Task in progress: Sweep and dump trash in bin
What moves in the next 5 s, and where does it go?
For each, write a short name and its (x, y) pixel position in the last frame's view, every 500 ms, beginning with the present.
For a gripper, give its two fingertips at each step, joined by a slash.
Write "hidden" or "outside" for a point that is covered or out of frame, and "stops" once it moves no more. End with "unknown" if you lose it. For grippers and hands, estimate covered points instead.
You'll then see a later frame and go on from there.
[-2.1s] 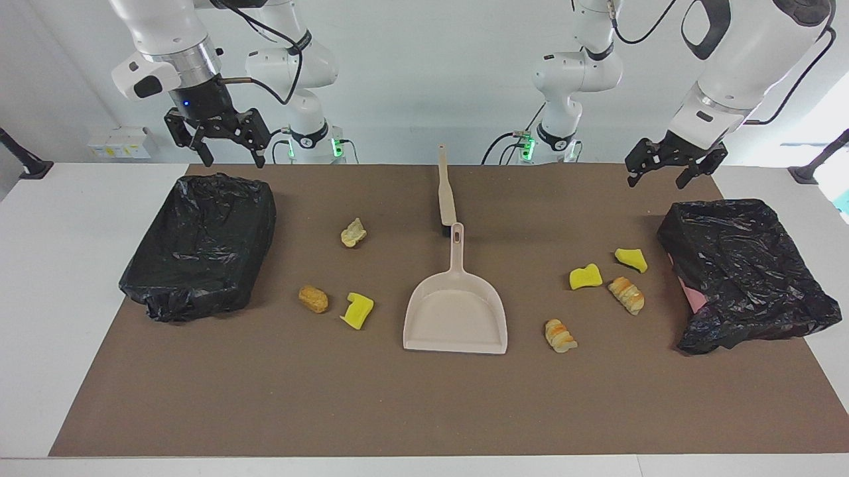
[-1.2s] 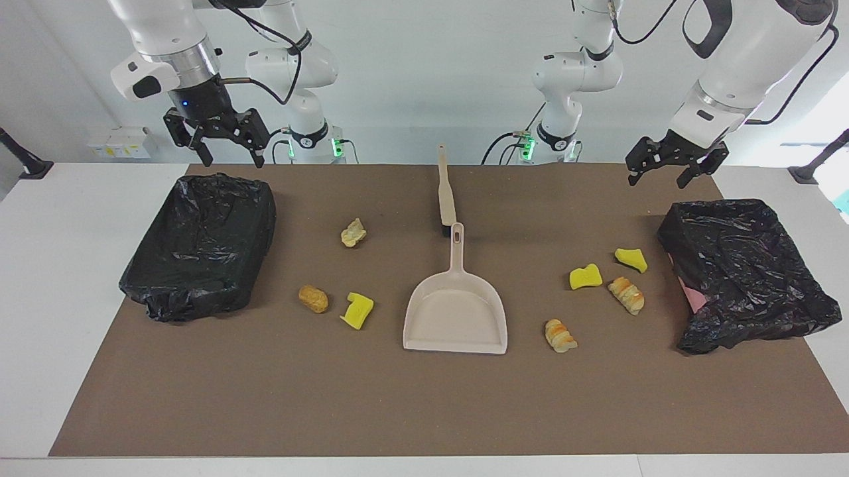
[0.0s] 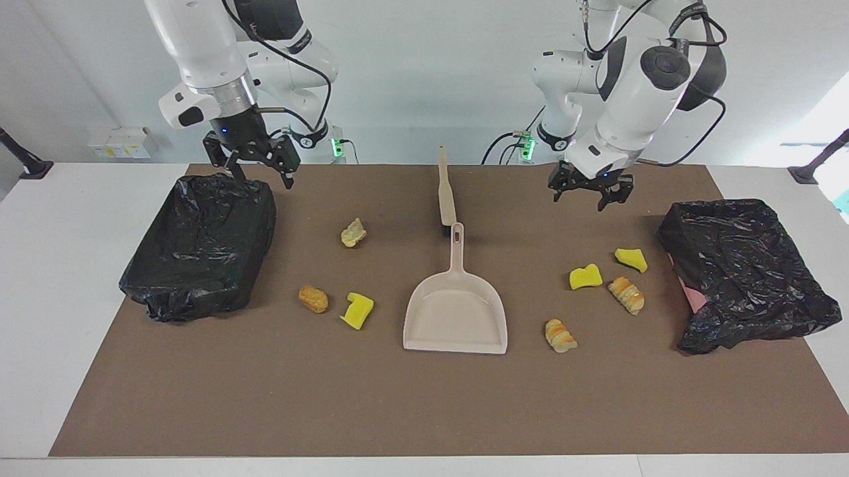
beige dustpan: (455, 303) (455, 303) (455, 303) (455, 303) (455, 303) (458, 306) (439, 319) (432, 313) (427, 299) stops
beige hand brush: (446, 193) (446, 193) (446, 193) hidden hidden hidden (471, 213) (514, 221) (570, 229) (631, 227) (636, 234)
robot's left gripper: (555, 200)/(596, 208) (488, 202)/(523, 213) (445, 189)/(476, 197) (423, 168)/(453, 174) (424, 167)/(450, 172) (439, 178)/(448, 179) (457, 190)/(466, 189) (489, 198)/(498, 196) (542, 203)/(552, 199) (608, 208)/(616, 203) (610, 214)/(619, 209)
robot's right gripper: (246, 183)/(291, 187) (328, 222)/(372, 221) (393, 257)/(432, 257) (434, 256)/(471, 255) (445, 257)/(475, 255) (450, 261)/(462, 261) (426, 272)/(439, 270) (413, 267)/(425, 262) (376, 276)/(382, 265) (373, 288)/(377, 276) (376, 290)/(379, 279)

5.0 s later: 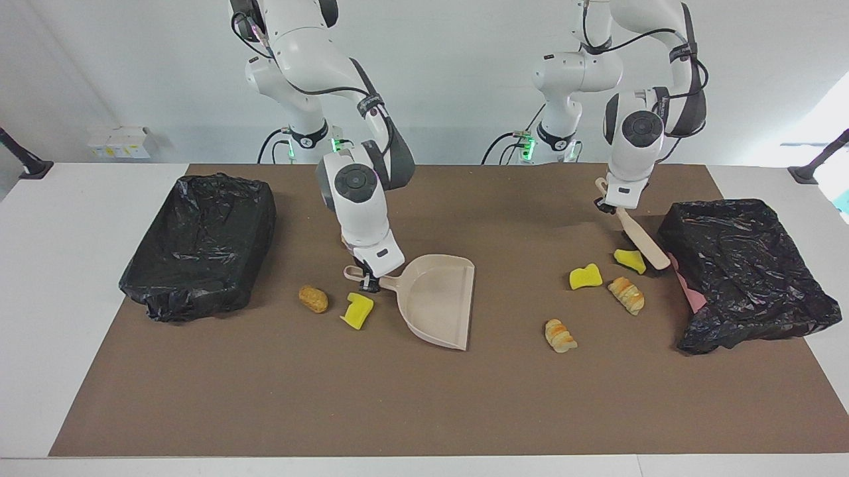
beige dustpan: (427, 297) (426, 292) (418, 289) (409, 286) (406, 285) stops
beige hand brush: (637, 233) (619, 254) (571, 259) (520, 262) (481, 259) (462, 266) (495, 278) (571, 292) (631, 305) (610, 312) (556, 307)
yellow sponge piece: (585, 277) (579, 279) (538, 272) (494, 264) (457, 261) (429, 258) (423, 260) stops
yellow sponge wedge: (630, 260) (612, 279) (559, 284) (504, 287) (463, 284) (412, 283) (394, 284) stops
striped bread roll: (626, 294) (624, 305) (612, 315) (600, 325) (597, 327) (597, 327) (597, 327) (597, 327) (597, 327) (584, 331) (538, 328)
small striped croissant: (560, 335) (560, 335) (560, 335) (560, 335) (560, 335) (560, 335) (560, 335) (560, 335) (560, 335) (556, 337) (516, 343)
robot's left gripper: (611, 213)/(620, 208) (593, 233)/(601, 229) (565, 241)/(574, 239) (503, 237)/(512, 237) (466, 231)/(475, 231) (439, 237)/(448, 237) (470, 250)/(479, 248) (548, 263)/(558, 260) (613, 272)/(624, 270) (593, 282)/(603, 281) (549, 275)/(559, 276)
robot's right gripper: (376, 290)/(379, 279) (374, 292)/(376, 281) (360, 292)/(361, 281) (353, 290)/(353, 279) stops

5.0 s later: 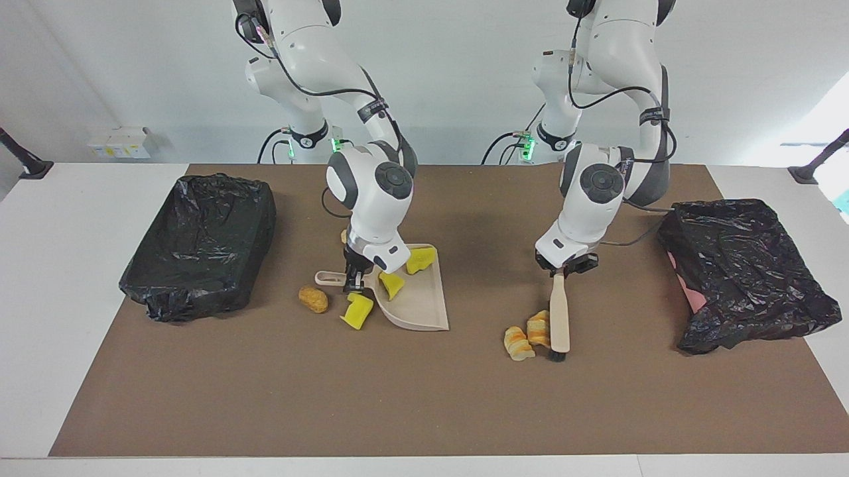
beige hand brush: (558, 307) (514, 295) (484, 283) (501, 295) (511, 309) (478, 296) (451, 276) (472, 281) (493, 305) (464, 288) (445, 271)
yellow sponge piece: (421, 260) (421, 260) (421, 260) (421, 260) (419, 260) (415, 261) (408, 262) stops
striped bread roll: (540, 329) (493, 314) (461, 301) (461, 303) (464, 309) (452, 302) (425, 285) (415, 278) stops
small striped croissant: (517, 343) (488, 349) (475, 351) (475, 351) (467, 346) (458, 339) (459, 336) (459, 335) (459, 335) (459, 325) (460, 319)
robot's left gripper: (550, 275)/(561, 277) (518, 267)/(528, 269) (481, 247)/(491, 251) (506, 266)/(516, 269) (517, 287)/(527, 290) (491, 269)/(500, 273) (450, 238)/(458, 243) (475, 251)/(485, 255) (503, 279)/(513, 282) (481, 263)/(490, 268) (452, 239)/(460, 245)

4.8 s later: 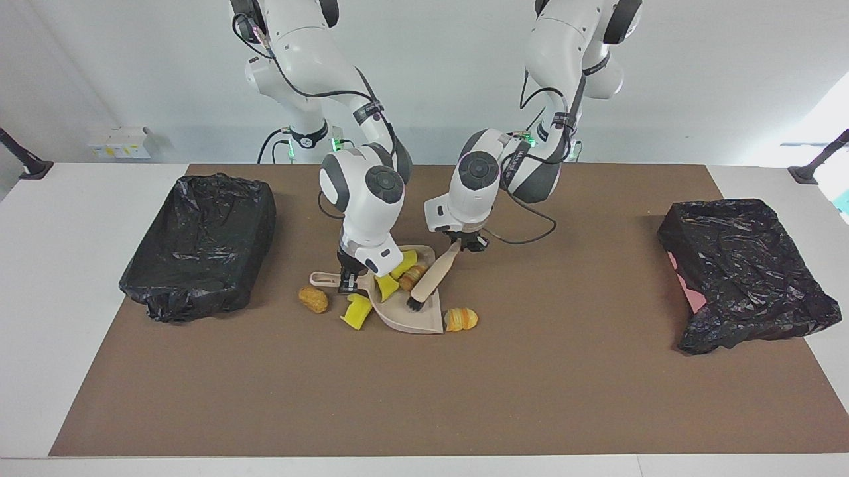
beige dustpan: (397, 289) (397, 289) (397, 289) (397, 289) (397, 289) (395, 290) (367, 291) (314, 275) (264, 238) (204, 210) (177, 195)
beige hand brush: (436, 270) (461, 273) (500, 295) (462, 271) (448, 257) (477, 255) (487, 230) (483, 205) (479, 195) stops
yellow sponge piece: (403, 264) (402, 264) (402, 264) (401, 264) (401, 264) (400, 265) (376, 266) (330, 247) (284, 210) (228, 189) (209, 176)
yellow sponge wedge: (387, 286) (386, 286) (386, 286) (386, 286) (386, 286) (385, 287) (356, 286) (303, 266) (252, 228) (193, 199) (177, 186)
striped bread roll: (413, 278) (414, 280) (414, 280) (413, 280) (413, 280) (413, 281) (388, 282) (339, 266) (290, 231) (230, 209) (215, 200)
small striped croissant: (460, 319) (460, 319) (460, 319) (432, 308) (415, 303) (415, 308) (384, 311) (327, 295) (271, 258) (210, 233) (193, 218)
robot's left gripper: (453, 244)/(461, 249) (474, 245)/(484, 250) (503, 263)/(513, 267) (472, 241)/(480, 246) (454, 231)/(463, 235) (481, 229)/(491, 232) (483, 197)/(492, 197) (470, 177)/(479, 177) (465, 171)/(473, 171) (461, 175)/(476, 174) (465, 200)/(496, 195)
robot's right gripper: (342, 292)/(343, 281) (342, 292)/(343, 281) (342, 292)/(343, 281) (342, 292)/(342, 281) (342, 292)/(342, 281) (341, 292)/(342, 281) (316, 293)/(319, 282) (251, 267)/(258, 255) (193, 215)/(202, 204) (135, 180)/(145, 171) (108, 159)/(118, 150)

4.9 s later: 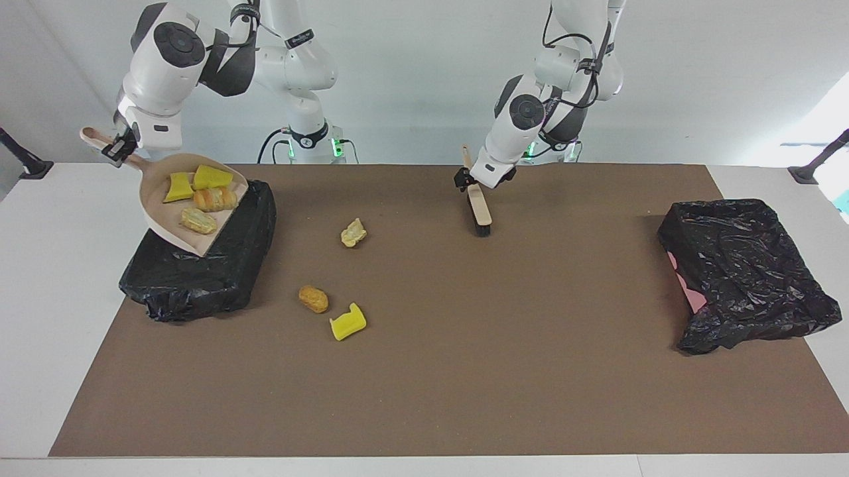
beige dustpan: (183, 197) (155, 188) (144, 178) (135, 169) (141, 177) (150, 187) (167, 190) (239, 218) (322, 259) (383, 287) (440, 300)
yellow sponge piece: (212, 178) (194, 171) (185, 173) (177, 175) (195, 194) (210, 215) (193, 225) stops
yellow sponge wedge: (179, 187) (167, 183) (182, 199) (200, 217) (202, 224) (198, 228) stops
striped bread roll: (215, 199) (216, 206) (224, 214) (232, 221) (233, 223) (233, 223) (233, 223) hidden (233, 223) stops
small striped croissant: (198, 220) (175, 210) (185, 234) (198, 261) stops
robot's left gripper: (461, 192)/(491, 188) (485, 232)/(517, 225) (537, 254)/(572, 249) (591, 240)/(629, 239) (618, 222)/(659, 221) (638, 198)/(681, 199) (643, 187)/(689, 187) (644, 187)/(690, 188) (639, 186)/(684, 188) stops
robot's right gripper: (114, 163)/(123, 154) (85, 148)/(94, 139) (65, 134)/(74, 124) (62, 132)/(68, 121) (72, 167)/(72, 155) (76, 151)/(82, 141) (92, 141)/(101, 133) (169, 180)/(180, 172) (280, 215)/(292, 209) (366, 231)/(379, 230) (440, 248)/(453, 249)

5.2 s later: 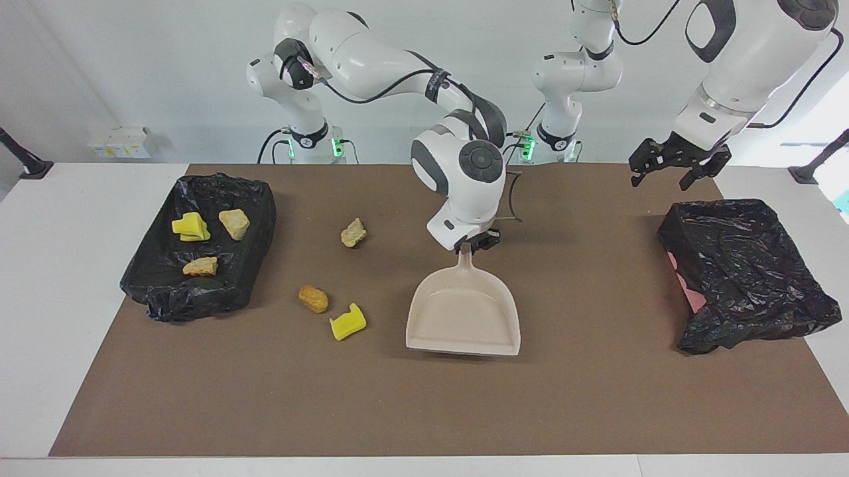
beige dustpan: (463, 303) (491, 298) (494, 302) stops
beige hand brush: hidden hidden hidden (476, 195) (476, 195) (476, 195) (474, 195) (457, 191) (423, 183) (351, 194) (324, 202)
robot's left gripper: (637, 183)/(682, 186) (638, 183)/(683, 186) (636, 183)/(681, 186) (636, 183)/(681, 186) (636, 183)/(681, 186) (594, 200)/(639, 206) (532, 230)/(573, 236) (485, 252)/(523, 257) (475, 256)/(510, 258) (482, 256)/(498, 257) (493, 253)/(505, 254)
robot's right gripper: (458, 252)/(470, 253) (482, 252)/(495, 252) (479, 257)/(495, 257) (468, 225)/(493, 225) (453, 169)/(487, 166) (453, 160)/(481, 156) (457, 165)/(473, 163) (461, 165)/(470, 164) (433, 147)/(442, 147) (362, 157)/(371, 159) (327, 166)/(335, 168)

